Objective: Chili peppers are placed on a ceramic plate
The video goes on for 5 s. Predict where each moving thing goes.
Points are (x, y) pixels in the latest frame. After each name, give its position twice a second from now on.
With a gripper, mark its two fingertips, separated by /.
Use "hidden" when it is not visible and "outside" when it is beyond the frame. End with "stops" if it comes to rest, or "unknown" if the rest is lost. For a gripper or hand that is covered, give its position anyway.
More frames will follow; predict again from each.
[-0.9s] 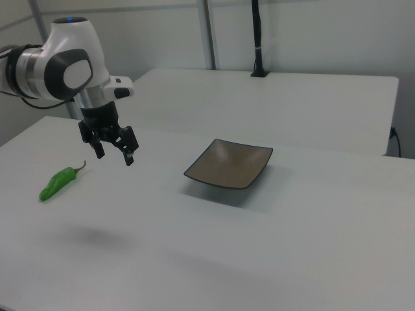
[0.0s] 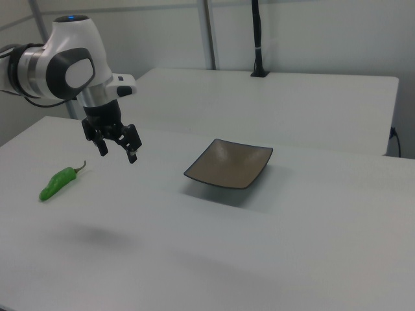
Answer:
green chili pepper: (59, 182) (59, 182) (59, 182) (59, 182) (59, 182) (59, 182) (59, 180) (60, 178) (71, 175) (105, 165) (149, 153)
gripper: (133, 161)/(107, 154) (119, 160)/(92, 154) (100, 155)/(76, 148) (81, 154)/(61, 144) (73, 163)/(55, 151) (62, 176)/(43, 164) (64, 182)/(50, 174) (63, 181)/(56, 177) (74, 176)/(66, 174) (111, 168)/(101, 169) (157, 154)/(147, 156)

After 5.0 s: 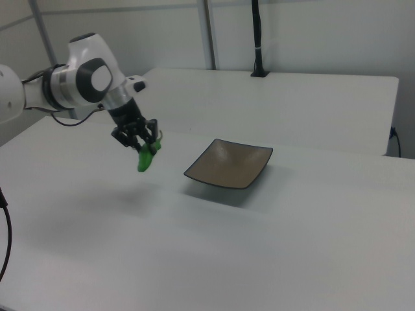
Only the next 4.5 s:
green chili pepper: (148, 153) (175, 152) (201, 150) (214, 154) (219, 160) (222, 165) stops
gripper: (156, 154)/(145, 156) (194, 152)/(183, 153) (217, 149)/(206, 148) (224, 146)/(203, 142) (223, 145)/(197, 140) (197, 153)/(170, 147) (170, 155)/(145, 146) (135, 154)/(108, 146) (129, 155)/(103, 147) (135, 157)/(108, 151)

